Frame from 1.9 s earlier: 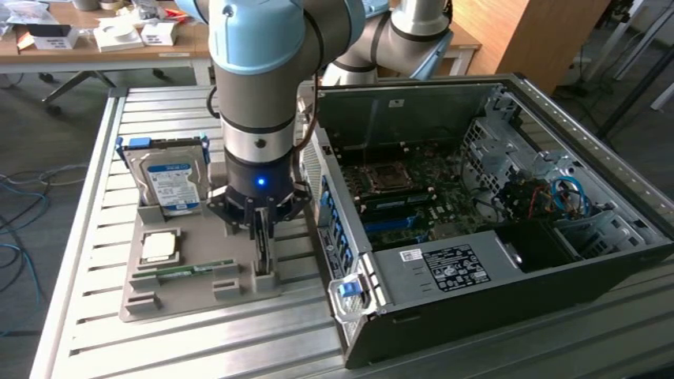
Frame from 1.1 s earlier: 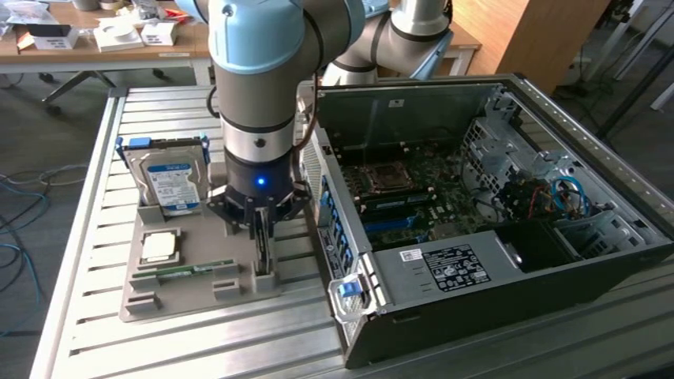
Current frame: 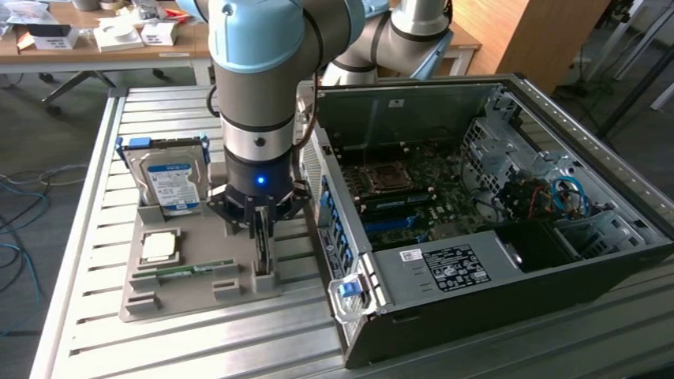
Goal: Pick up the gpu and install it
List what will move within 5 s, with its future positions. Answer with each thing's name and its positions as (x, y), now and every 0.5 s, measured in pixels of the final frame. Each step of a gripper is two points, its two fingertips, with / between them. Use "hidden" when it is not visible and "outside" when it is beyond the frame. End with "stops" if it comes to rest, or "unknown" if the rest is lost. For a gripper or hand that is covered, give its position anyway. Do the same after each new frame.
graphics card: (261, 238) (261, 238) (261, 238) (261, 238) (261, 238) (261, 234) (260, 228) (260, 219) (259, 210) (258, 201) (258, 191)
gripper: (272, 232)/(256, 234) (272, 232)/(256, 234) (269, 233)/(258, 234) (269, 233)/(258, 234) (269, 232)/(258, 234) (269, 230)/(258, 231) (269, 224)/(257, 225) (268, 215)/(256, 216) (267, 206)/(255, 207) (266, 196)/(254, 197) (265, 185)/(252, 186)

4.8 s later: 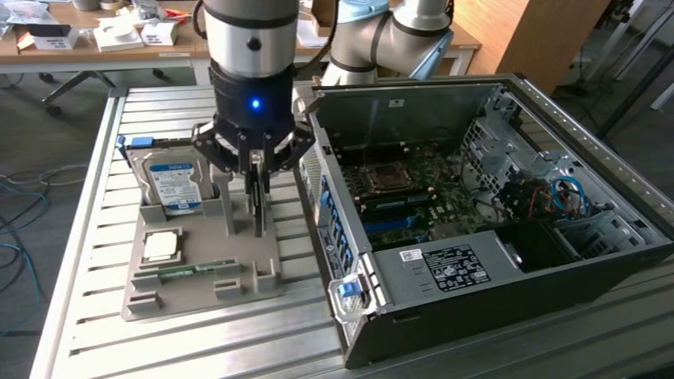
graphics card: (258, 196) (257, 185) (256, 173) (255, 162) (254, 153) (254, 147) (253, 141) (253, 136) (254, 136) (261, 135) (274, 133)
gripper: (266, 190)/(253, 190) (265, 178)/(251, 178) (264, 165)/(250, 166) (263, 155)/(248, 156) (262, 147)/(247, 148) (262, 141)/(247, 142) (261, 133)/(246, 133) (261, 131)/(245, 131) (261, 131)/(246, 131) (267, 130)/(251, 130) (278, 129)/(263, 129)

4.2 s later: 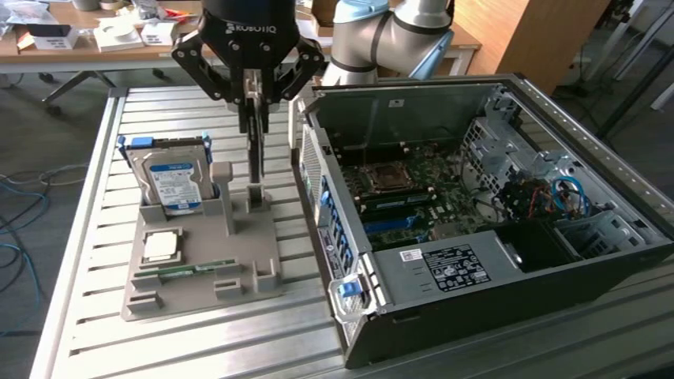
graphics card: (254, 136) (267, 134) (279, 133) (292, 131) (305, 130) (321, 128) (338, 127) (355, 126) (371, 124) (386, 122) (402, 120)
gripper: (262, 131)/(247, 131) (271, 130)/(255, 130) (283, 128)/(268, 129) (296, 127)/(281, 127) (311, 125)/(297, 125) (327, 122)/(313, 122) (344, 120)/(330, 120) (360, 118)/(347, 118) (376, 116)/(363, 116) (392, 114)/(379, 115) (407, 113)/(395, 113)

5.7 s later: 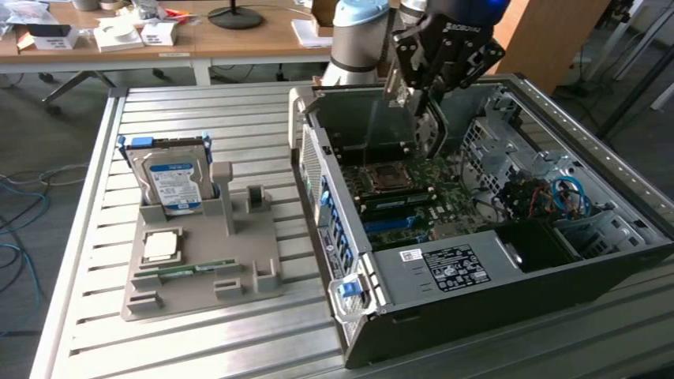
graphics card: (423, 118) (435, 117) (447, 116) (459, 115) (466, 114) (468, 114) (467, 116) stops
gripper: (428, 110)/(416, 111) (441, 109)/(430, 109) (454, 108)/(443, 108) (466, 107)/(455, 107) (475, 106)/(464, 106) (476, 106)/(465, 106) (474, 108)/(463, 108) stops

